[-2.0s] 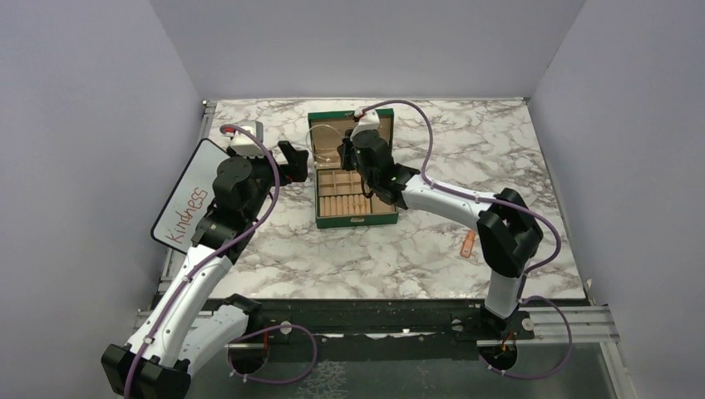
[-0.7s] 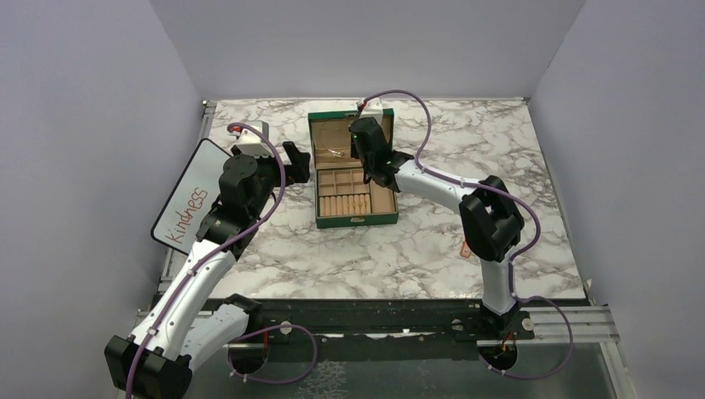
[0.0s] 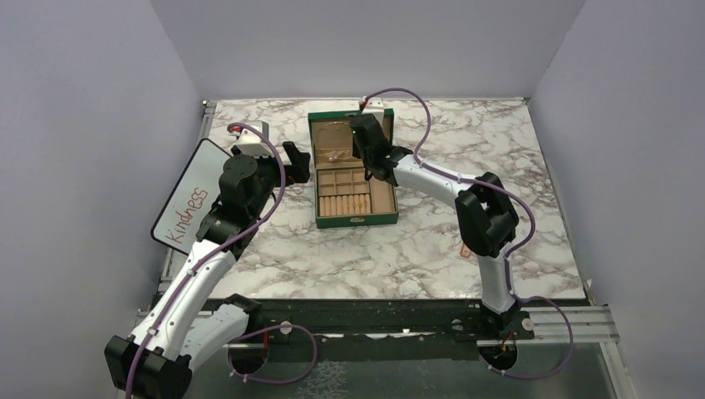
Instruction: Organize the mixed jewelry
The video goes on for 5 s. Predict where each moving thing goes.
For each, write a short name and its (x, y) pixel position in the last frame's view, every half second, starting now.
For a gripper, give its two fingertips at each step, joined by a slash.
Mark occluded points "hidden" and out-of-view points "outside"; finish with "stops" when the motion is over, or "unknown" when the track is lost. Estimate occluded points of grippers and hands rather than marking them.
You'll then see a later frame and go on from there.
robot's left gripper: (275, 154)/(308, 154) (275, 155)/(308, 154) (281, 158)/(313, 156) (288, 161)/(319, 160) (288, 161)/(319, 161) (288, 161)/(319, 161) (289, 162)/(320, 162) (304, 169)/(328, 168) (326, 171)/(346, 168) (329, 167)/(344, 163) (324, 157)/(340, 153)
robot's right gripper: (359, 141)/(361, 141) (357, 144)/(369, 145) (368, 146)/(377, 154) (367, 146)/(373, 155) (363, 146)/(369, 155) (365, 143)/(370, 153) (362, 147)/(367, 157) (358, 157)/(358, 158) stops

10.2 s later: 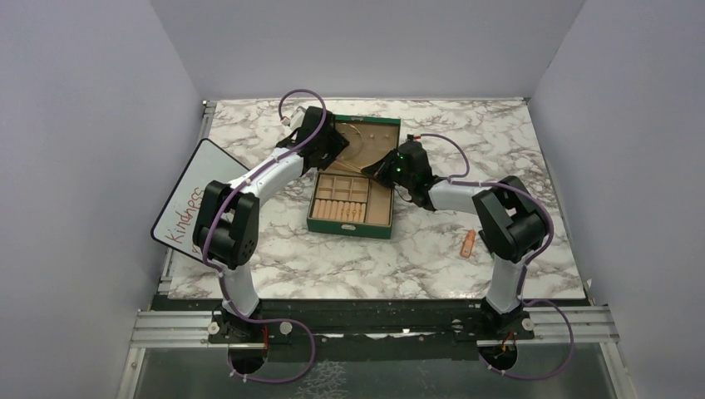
robot's left gripper: (333, 156)/(345, 143) (333, 157)/(344, 146) (331, 161)/(342, 151) (329, 163)/(338, 155) (328, 163)/(333, 159) (324, 163)/(334, 154) (322, 161)/(328, 156) (325, 160)/(326, 159) (326, 162)/(333, 155) (328, 170)/(338, 159) (306, 177)/(328, 163)
robot's right gripper: (362, 172)/(362, 172) (364, 173)/(364, 173) (362, 167)/(365, 170) (363, 168)/(366, 171) (363, 169)/(366, 171) (363, 169)/(366, 171) (364, 169)/(365, 171) (364, 169)/(365, 170) (367, 160)/(368, 162) (379, 169)/(384, 173) (391, 199)/(402, 202)

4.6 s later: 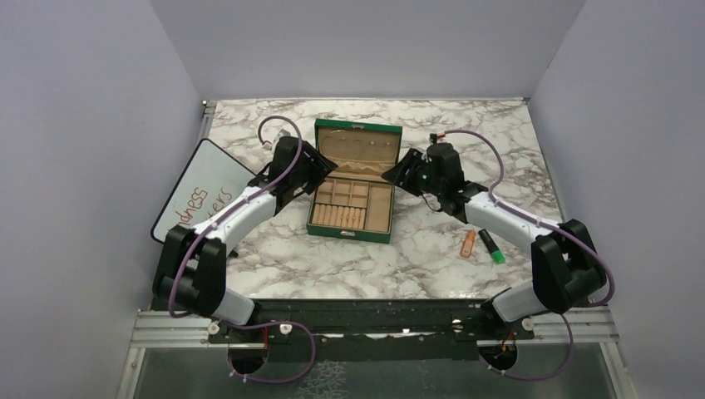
thin chain necklace: (433, 208) (433, 208) (433, 208) (433, 208) (433, 208) (433, 208) (433, 208) (432, 205) (426, 191) (400, 180) (375, 170)
robot's left gripper: (324, 177)/(335, 165) (301, 177)/(326, 164) (295, 178)/(323, 169) (296, 176)/(324, 168) (297, 177)/(325, 169) (298, 177)/(326, 170) (298, 177)/(326, 170) (299, 177)/(327, 170) (303, 179)/(330, 173) (304, 180)/(331, 173) (298, 180)/(326, 173)
robot's right gripper: (384, 176)/(394, 181) (391, 197)/(400, 199) (389, 196)/(392, 196) (382, 194)/(387, 194) (416, 186)/(427, 189) (431, 203)/(440, 204) (434, 206)/(437, 206) (436, 193)/(436, 193) (427, 181)/(427, 181) (406, 170)/(406, 170) (367, 161)/(367, 161)

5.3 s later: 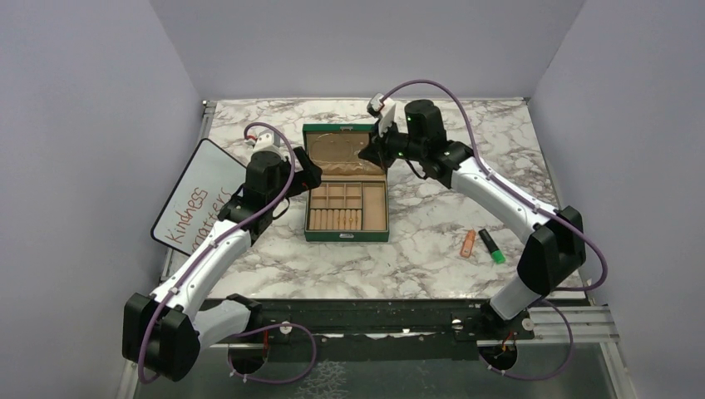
thin chain necklace: (361, 164) (362, 153) stops
robot's left gripper: (291, 178)/(320, 169) (290, 179)/(319, 170) (290, 179)/(319, 170) (291, 179)/(319, 171) (291, 180)/(319, 171) (290, 180)/(319, 171) (291, 180)/(319, 171) (292, 177)/(321, 169) (297, 177)/(325, 170) (302, 174)/(330, 169) (310, 175)/(337, 171)
robot's right gripper: (360, 154)/(360, 154) (358, 139)/(358, 139) (357, 138)/(357, 138) (359, 137)/(359, 137) (362, 136)/(362, 136) (362, 135)/(366, 132) (366, 138)/(371, 136) (364, 154)/(371, 159) (372, 154)/(377, 163) (371, 153)/(375, 162) (372, 165)/(373, 168)

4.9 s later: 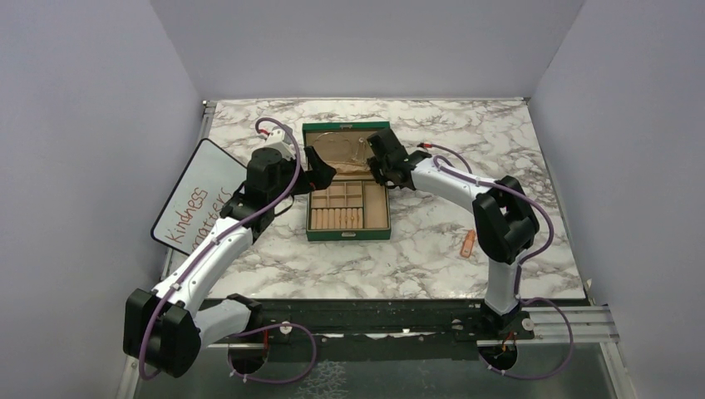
robot's left gripper: (308, 174)/(335, 170) (323, 175)/(347, 173) (341, 172)/(361, 171) (354, 163)/(370, 163) (357, 162)/(369, 162) (359, 164)/(366, 164) (363, 163)/(363, 163) (359, 166)/(368, 165) (355, 166)/(365, 165) (349, 151)/(360, 149) (307, 163)/(338, 159)
robot's right gripper: (372, 164)/(374, 169) (373, 169)/(373, 169) (374, 171)/(374, 171) (373, 171)/(373, 171) (372, 172)/(372, 172) (372, 173)/(372, 173) (373, 175)/(373, 175) (374, 177)/(374, 177) (376, 179)/(377, 180) (384, 174)/(384, 175) (397, 138)/(412, 148)

